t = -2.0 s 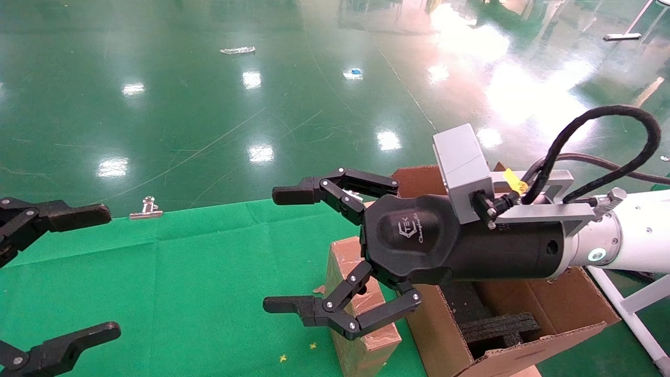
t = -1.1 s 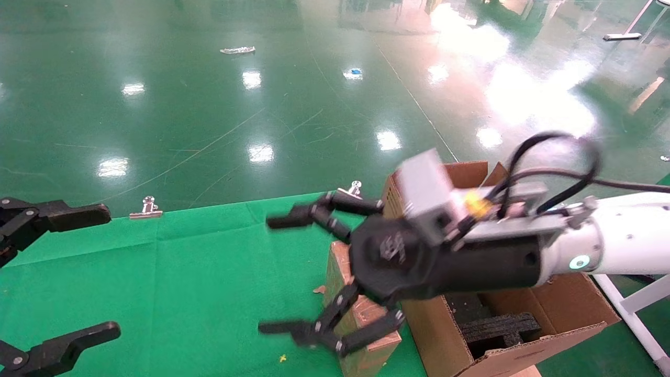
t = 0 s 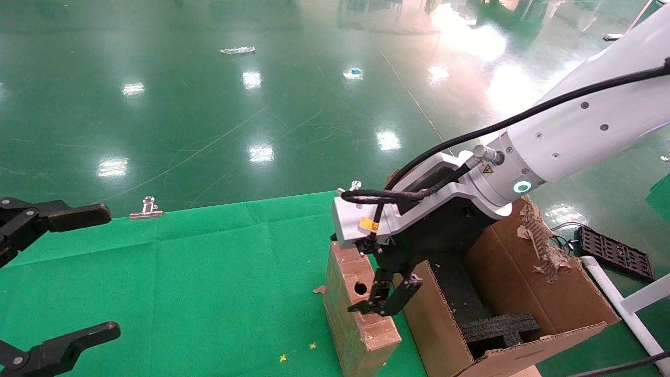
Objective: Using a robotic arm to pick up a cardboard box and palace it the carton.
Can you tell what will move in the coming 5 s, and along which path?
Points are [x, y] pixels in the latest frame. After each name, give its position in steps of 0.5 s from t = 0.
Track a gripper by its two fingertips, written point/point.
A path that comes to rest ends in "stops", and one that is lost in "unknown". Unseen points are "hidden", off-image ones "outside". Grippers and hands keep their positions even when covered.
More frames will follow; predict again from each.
small taped cardboard box: [359, 308] [359, 308] [359, 308] [359, 308] [359, 308] [365, 308] [354, 259] [368, 191] [497, 110] [516, 206] [524, 251]
robot's left gripper: [52, 370]/[45, 261] [52, 370]/[45, 261] [52, 370]/[45, 261] [52, 370]/[45, 261] [52, 370]/[45, 261] [55, 366]/[47, 263] [66, 347]/[59, 272] [74, 320]/[71, 290] [75, 308]/[74, 301] [75, 307]/[74, 302] [75, 316]/[72, 294]
robot's right gripper: [350, 315]/[335, 260] [379, 318]/[361, 267] [379, 310]/[378, 262] [353, 311]/[377, 277] [349, 318]/[373, 284] [357, 324]/[379, 293] [364, 310]/[377, 291] [373, 178]/[380, 172] [492, 140]/[499, 137] [524, 219]/[531, 217] [530, 246]/[537, 244]

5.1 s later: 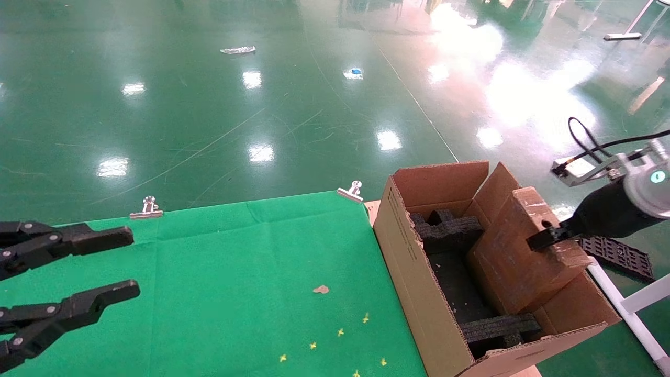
small taped cardboard box: [524, 252] [510, 264] [504, 270] [505, 272] [505, 272] [484, 281] stops
robot's left gripper: [74, 320]/[71, 291] [66, 346]/[60, 273] [55, 365]/[48, 263] [52, 370]/[45, 261] stops
robot's right gripper: [528, 249]/[535, 247] [510, 267]/[517, 265] [502, 278]/[508, 277] [503, 280]/[511, 277] [497, 278]/[515, 273] [488, 254]/[515, 246] [478, 152]/[507, 140] [444, 116]/[471, 97] [376, 150]/[397, 123] [324, 193]/[339, 154] [290, 248]/[299, 188]

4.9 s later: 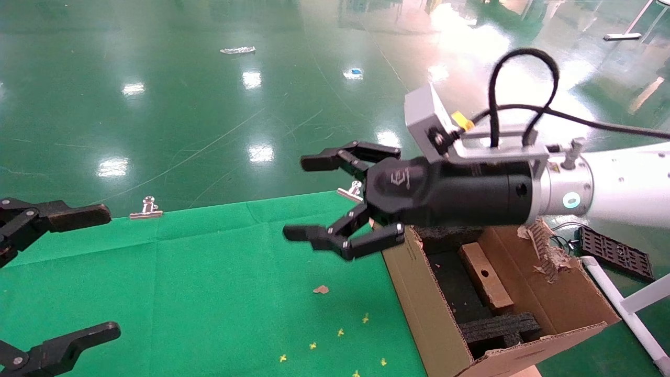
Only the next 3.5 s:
robot's right gripper: [295, 236]/[306, 180] [280, 301]/[283, 218] [279, 311]/[281, 224] [279, 307]/[282, 221] stops

